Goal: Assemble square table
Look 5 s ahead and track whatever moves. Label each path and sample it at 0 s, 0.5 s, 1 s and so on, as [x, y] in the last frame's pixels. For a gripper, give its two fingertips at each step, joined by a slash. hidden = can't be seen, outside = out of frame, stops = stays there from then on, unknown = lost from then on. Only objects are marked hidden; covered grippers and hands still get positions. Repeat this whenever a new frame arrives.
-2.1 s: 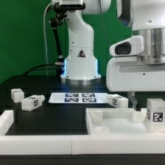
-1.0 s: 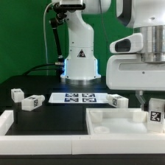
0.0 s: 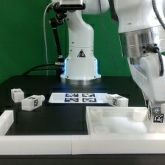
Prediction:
white table leg with tags: [157, 116] [156, 116] [156, 116] [156, 116] [155, 116] [150, 116] stops
white square tabletop: [126, 122] [125, 123] [125, 124] [125, 124] [125, 123] [122, 122] stops
gripper: [152, 108]/[156, 113] [151, 106]/[157, 115] [148, 106]/outside [142, 108]/outside [146, 109]/outside [143, 108]/[158, 111] [140, 107]/[158, 111] [137, 86]/outside [137, 87]/outside [135, 83]/[164, 85] [132, 86]/[163, 86]

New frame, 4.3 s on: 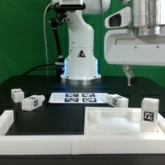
white table leg with tags: [118, 101] [118, 101] [118, 101] [118, 101] [118, 101] [118, 101] [118, 101] [118, 101] [118, 101] [118, 101] [118, 97]
gripper: [136, 84]/outside [134, 84]/[164, 85] [133, 88]/[162, 87] [132, 89]/[159, 87] [132, 95]/[150, 92] [127, 94]/[145, 91] [119, 94]/[137, 91] [120, 99]/[138, 96] [115, 103]/[133, 100] [117, 103]/[128, 101] [118, 102]/[126, 101]

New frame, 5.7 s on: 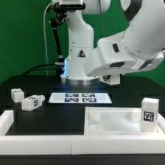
white table leg with tags: [109, 78] [108, 78] [107, 78] [107, 71] [90, 75] [81, 79] [85, 80] [89, 86] [93, 98] [94, 103] [91, 98]
gripper: [108, 78]/[117, 76] [106, 72]/[116, 70] [103, 71]/[114, 70] [103, 64]/[116, 61] [83, 59]/[97, 60] [68, 72]/[82, 73] [79, 69]/[93, 68] [77, 80]/[91, 79] [84, 89]/[98, 88] [87, 93]/[100, 92] [85, 87]/[99, 87]

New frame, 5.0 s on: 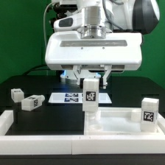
white table leg with tags: [91, 98] [89, 105] [94, 105] [98, 108] [100, 112] stops
gripper: [85, 87]/[99, 87] [82, 94]/[96, 95] [87, 93]/[101, 94] [91, 97]/[105, 98] [92, 100]/[106, 100] [88, 103]/[111, 103] [84, 103]/[115, 104] [95, 103]/[126, 101] [93, 109]/[122, 106] [91, 110]/[121, 106] [89, 106]/[119, 103]

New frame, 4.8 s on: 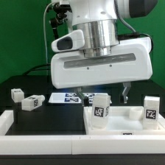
white table leg with tags: [151, 114] [152, 114] [152, 114] [153, 114] [153, 114] [153, 114] [154, 114] [155, 115] stops
white table leg with tags: [101, 113] [101, 113] [101, 113] [102, 113] [102, 113] [102, 113] [101, 113] [102, 113] [102, 115] stops
white square tabletop: [122, 121] [122, 122] [123, 122] [123, 122] [123, 122] [123, 122] [124, 122] [125, 123] stops
gripper: [89, 106]/[120, 103] [94, 105]/[112, 104] [96, 105]/[107, 107] [101, 105]/[104, 108] [93, 106]/[114, 109] [86, 108]/[117, 107] [91, 107]/[109, 107] [94, 108]/[103, 109] [100, 107]/[100, 110] [97, 108]/[114, 111] [89, 111]/[120, 110]

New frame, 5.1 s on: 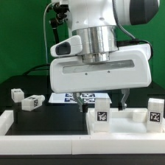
gripper: [88, 112]/[119, 110] [95, 111]/[110, 110] [101, 109]/[108, 112] [102, 107]/[106, 113] [92, 111]/[116, 113] [87, 112]/[118, 109] [96, 111]/[110, 111] [100, 109]/[109, 112] [101, 109]/[107, 113] [91, 113]/[120, 114] [88, 113]/[119, 110]

